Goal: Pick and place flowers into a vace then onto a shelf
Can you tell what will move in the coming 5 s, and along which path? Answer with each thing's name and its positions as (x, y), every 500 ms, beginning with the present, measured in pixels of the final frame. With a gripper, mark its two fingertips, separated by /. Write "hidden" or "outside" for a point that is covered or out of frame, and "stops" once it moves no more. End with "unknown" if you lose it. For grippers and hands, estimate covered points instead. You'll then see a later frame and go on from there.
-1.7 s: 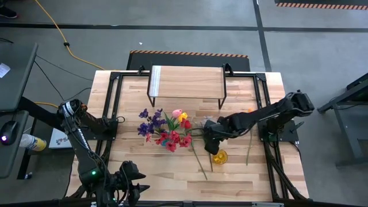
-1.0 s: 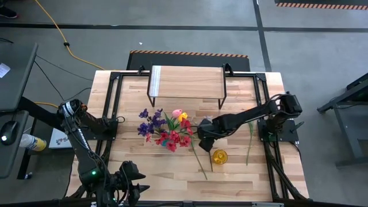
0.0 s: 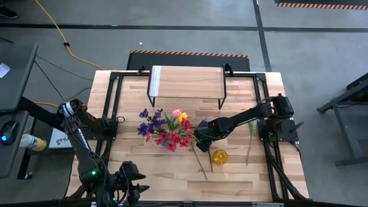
white flower bunch: (208, 137) (208, 136) (207, 134) (207, 129) (207, 124) (212, 114) (220, 104) (232, 95) (241, 97) (247, 100) (248, 111)
red tulip: (194, 147) (194, 147) (195, 147) (197, 145) (199, 144) (200, 141) stops
yellow glass vase: (220, 157) (226, 156) (232, 154) (237, 153) (241, 151) stops
robot's right gripper: (204, 140)/(208, 135) (207, 139)/(209, 136) (208, 138)/(208, 138) (205, 138)/(205, 137) (208, 126)/(208, 126) (217, 115)/(218, 114) (224, 109)/(224, 109) (235, 101)/(235, 101) (244, 105)/(244, 105) (251, 104)/(251, 104) (251, 114)/(251, 114)

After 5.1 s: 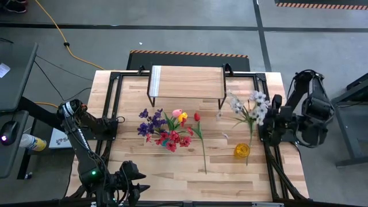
white flower bunch: (248, 114) (250, 113) (248, 122) (249, 129) (249, 132) (247, 134) (242, 140) (239, 140) (240, 143) stops
robot's right gripper: (252, 115)/(252, 115) (252, 117)/(252, 117) (249, 126)/(249, 126) (251, 134)/(251, 134) (250, 136)/(250, 136) (248, 137)/(248, 137) (243, 143)/(243, 143) (243, 145)/(243, 145) (244, 146)/(244, 145) (245, 151)/(244, 147) (252, 158)/(249, 153)

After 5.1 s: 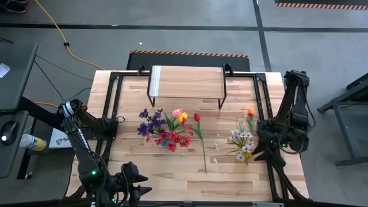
robot's left gripper: (149, 180)/(152, 190) (151, 188)/(154, 198) (162, 205)/outside (181, 203)/outside (188, 193)/(192, 199) (186, 193)/(190, 200) (184, 194)/(188, 201) (183, 195)/(187, 202) stops
robot's right gripper: (255, 160)/(252, 156) (274, 170)/(269, 168) (311, 148)/(300, 144) (324, 138)/(314, 136) (333, 140)/(322, 139) (300, 117)/(292, 113) (266, 92)/(266, 87) (268, 87)/(269, 83) (262, 109)/(263, 103) (252, 99)/(254, 91) (233, 89)/(234, 82)

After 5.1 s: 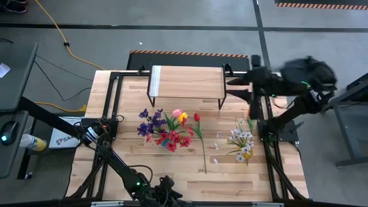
robot's right gripper: (228, 91)/(228, 85) (216, 102)/(216, 98) (210, 114)/(211, 112) (204, 119)/(205, 117) (203, 122)/(204, 121) (201, 128)/(203, 127) (201, 131)/(203, 130) (195, 130)/(196, 129) (198, 131)/(200, 130) stops

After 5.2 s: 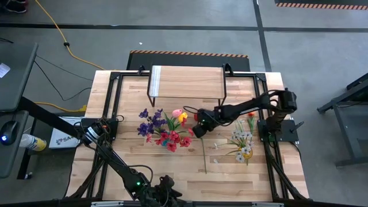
red tulip: (200, 140) (201, 139) (203, 139) (204, 137) (205, 132) (205, 128) (209, 116) (231, 94) (275, 94) (273, 105) (269, 115)
robot's right gripper: (196, 132)/(201, 129) (197, 132)/(201, 130) (200, 130)/(201, 130) (200, 133)/(200, 133) (197, 130)/(197, 130) (197, 125)/(197, 125) (208, 107)/(208, 107) (236, 86)/(236, 86) (272, 93)/(272, 93) (279, 113)/(279, 113) (266, 112)/(266, 112)

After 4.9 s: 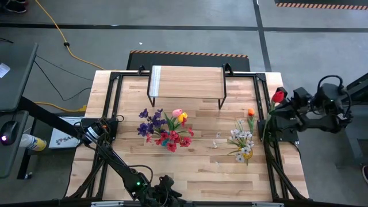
white flower bunch: (239, 144) (239, 144) (239, 144) (239, 144) (239, 144) (239, 144) (241, 144) (248, 144) stops
red tulip: (270, 114) (263, 117) (258, 117) (254, 120) (253, 122) (253, 123) (253, 127) stops
yellow glass vase: (245, 153) (245, 153) (245, 153) (245, 153) (245, 153) (245, 153) (247, 154) (252, 158) stops
robot's right gripper: (268, 113)/(268, 113) (258, 112)/(258, 112) (259, 114)/(259, 114) (253, 115)/(253, 115) (253, 116)/(253, 116) (252, 118)/(252, 118) (254, 125)/(254, 125) (255, 128)/(255, 128) stops

